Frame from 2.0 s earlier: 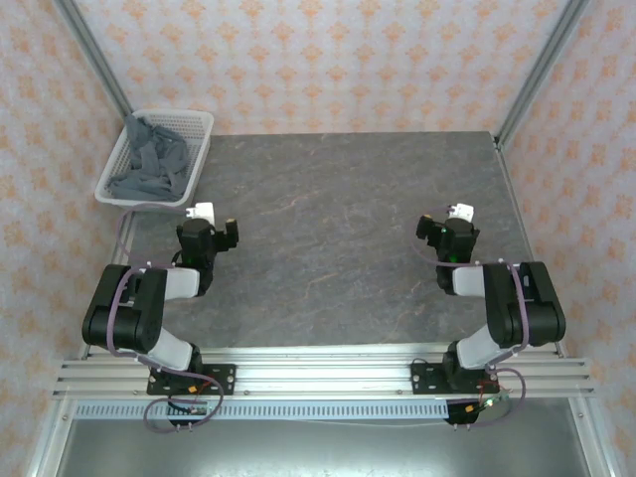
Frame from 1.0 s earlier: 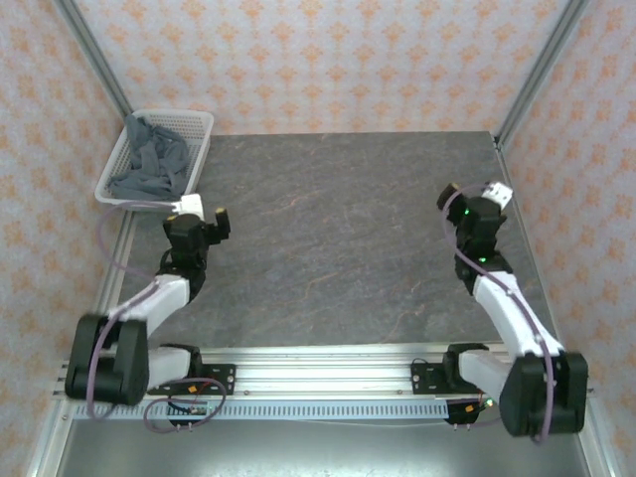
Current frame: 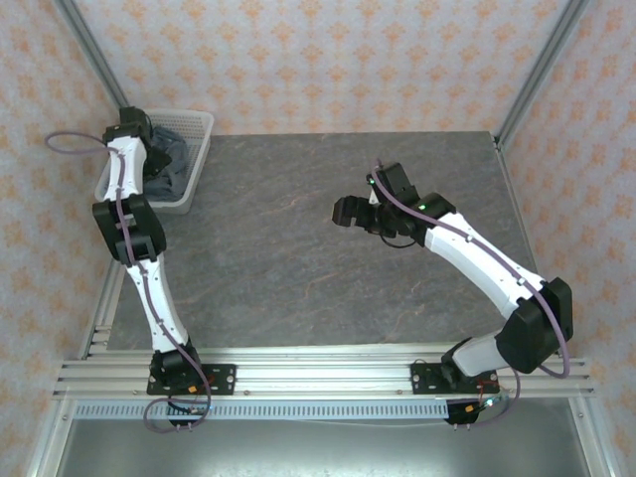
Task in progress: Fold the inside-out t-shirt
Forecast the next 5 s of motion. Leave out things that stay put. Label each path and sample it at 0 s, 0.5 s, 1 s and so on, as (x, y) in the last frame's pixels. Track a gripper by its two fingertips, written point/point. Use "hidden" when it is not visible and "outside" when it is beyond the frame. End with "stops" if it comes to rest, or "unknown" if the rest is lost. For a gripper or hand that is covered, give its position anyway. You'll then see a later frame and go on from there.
gray t-shirt: (156, 164) (161, 158) (244, 171) (304, 219) (310, 220) (318, 217) (326, 219) (327, 249) (327, 267) (323, 223) (325, 166)
robot's left gripper: (134, 192)/(157, 169) (153, 170)/(154, 169) (211, 76)/(212, 75) (238, 202)/(262, 197) (281, 258)/(309, 255) (310, 248)/(310, 248) (230, 188)/(230, 188) (231, 256)/(231, 256) (232, 250)/(232, 250) (225, 214)/(225, 214) (119, 117)/(119, 117)
robot's right gripper: (339, 215)/(369, 222) (342, 215)/(373, 223) (355, 203)/(388, 213) (372, 204)/(405, 213) (331, 193)/(357, 196) (335, 189)/(335, 189) (407, 179)/(407, 179) (405, 245)/(430, 256) (402, 246)/(424, 257) (419, 209)/(419, 209) (565, 106)/(565, 106)

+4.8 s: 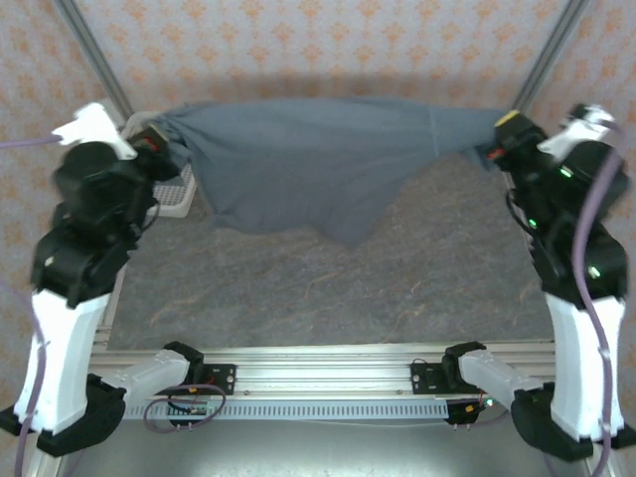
gray t-shirt: (317, 156) (338, 180) (347, 201) (352, 213) (343, 191) (343, 191) (343, 203) (343, 217) stops
robot's left gripper: (154, 129)/(154, 129) (144, 128)/(144, 128) (154, 80)/(154, 80) (230, 142)/(260, 139) (228, 239)/(261, 228) (249, 252)/(265, 246) (249, 265)/(249, 265) (241, 286)/(254, 281) (324, 266)/(341, 278) (337, 300)/(342, 306) (342, 286)/(342, 286)
robot's right gripper: (507, 115)/(507, 115) (583, 108)/(583, 108) (611, 60)/(611, 60) (452, 112)/(474, 124) (429, 234)/(449, 253) (417, 257)/(426, 267) (438, 261)/(438, 261) (448, 286)/(448, 286) (446, 251)/(461, 266) (441, 254)/(456, 269) (425, 251)/(438, 263)

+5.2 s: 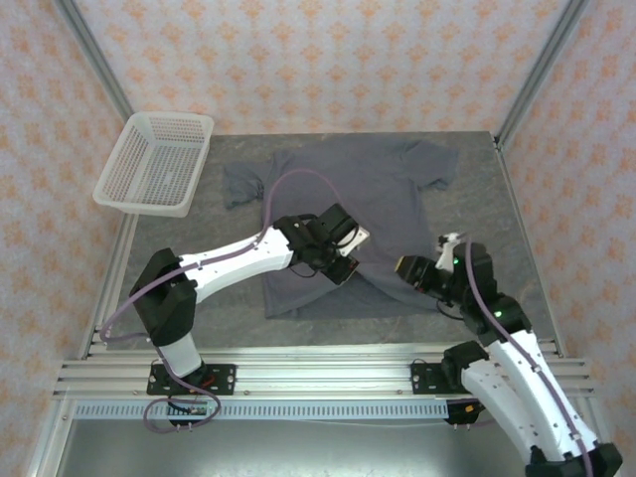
gray t-shirt: (346, 221) (350, 217) (356, 217) (358, 221) (361, 221) (365, 226) (368, 230) (376, 231) (383, 245) (386, 255) (386, 251)
robot's left gripper: (348, 272)/(348, 272) (365, 252)/(365, 252) (394, 226)/(394, 226) (420, 190)/(420, 190) (414, 187)/(414, 187) (429, 145)/(429, 145) (439, 160)/(439, 160) (451, 153)/(451, 153) (488, 198)/(488, 198) (465, 205)/(465, 205) (391, 140)/(391, 140)
robot's right gripper: (399, 263)/(409, 269) (366, 284)/(366, 284) (403, 217)/(403, 217) (357, 239)/(357, 239) (393, 210)/(393, 210) (357, 227)/(357, 227) (377, 197)/(377, 197) (350, 237)/(350, 237) (349, 223)/(350, 224) (351, 233)/(383, 237) (363, 247)/(363, 247)

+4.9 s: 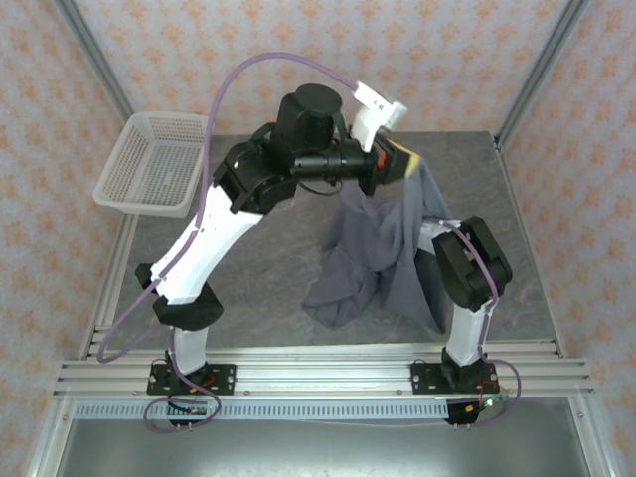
gray t-shirt: (388, 252) (374, 245) (363, 238) (359, 230) (363, 210) (398, 181) (434, 152) (393, 214) (365, 222) (343, 213) (296, 241)
robot's left gripper: (414, 156)/(414, 156) (311, 175)/(311, 175) (280, 229)/(280, 229) (312, 170)/(336, 171) (365, 204)/(381, 209) (358, 212)/(365, 216) (305, 267)/(325, 271) (301, 194)/(332, 200) (300, 214)/(325, 214) (330, 173)/(330, 173) (330, 184)/(330, 184)
robot's right gripper: (362, 242)/(362, 242) (366, 246)/(366, 246) (390, 180)/(390, 180) (385, 159)/(385, 159) (375, 142)/(376, 142) (415, 140)/(415, 140) (461, 53)/(461, 53) (345, 167)/(345, 167) (342, 146)/(342, 146) (392, 168)/(392, 168) (366, 200)/(378, 194)

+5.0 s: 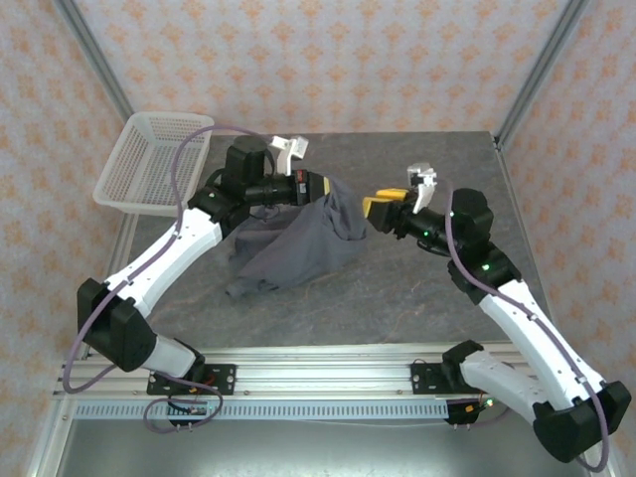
gray t-shirt: (296, 241) (294, 250) (293, 253) (296, 261) (298, 263) (298, 266) (302, 270) (307, 269) (315, 261) (324, 252) (321, 247)
robot's left gripper: (330, 184)/(330, 184) (329, 189)/(329, 189) (297, 190)/(297, 190) (280, 201)/(302, 204) (325, 220)/(341, 220) (318, 179)/(318, 179) (318, 249)/(333, 247) (316, 255)/(327, 252) (340, 201)/(340, 201) (343, 220)/(343, 220) (323, 211)/(324, 211)
robot's right gripper: (365, 200)/(377, 194) (331, 216)/(341, 212) (337, 209)/(337, 209) (341, 217)/(341, 217) (341, 217)/(341, 217) (354, 248)/(354, 248) (366, 263)/(366, 263) (368, 262)/(368, 262) (375, 271)/(390, 271) (365, 231)/(381, 222) (346, 228)/(346, 228)

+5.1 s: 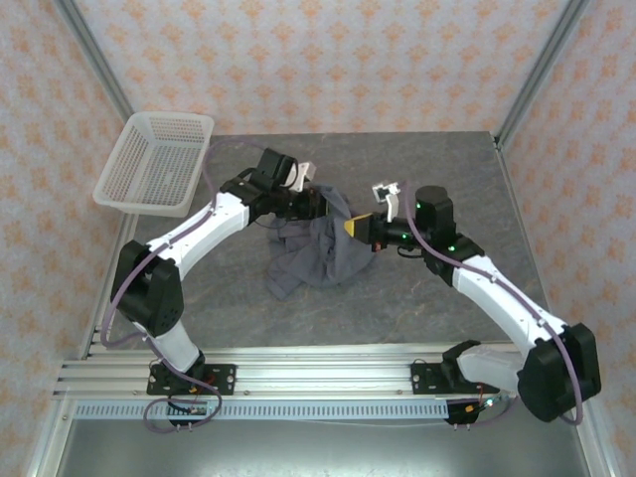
robot's left gripper: (320, 210)/(326, 210) (306, 228)/(322, 227) (313, 252)/(335, 251) (334, 229)/(334, 229) (327, 209)/(327, 209) (333, 209)/(333, 209) (333, 210)/(333, 210) (313, 205)/(319, 203) (287, 205)/(305, 210) (312, 227)/(326, 242) (328, 223)/(336, 232)
robot's right gripper: (346, 225)/(346, 225) (346, 218)/(346, 218) (345, 219)/(345, 219) (352, 214)/(352, 214) (374, 223)/(381, 223) (348, 236)/(359, 233) (341, 231)/(353, 226) (335, 224)/(335, 224) stops

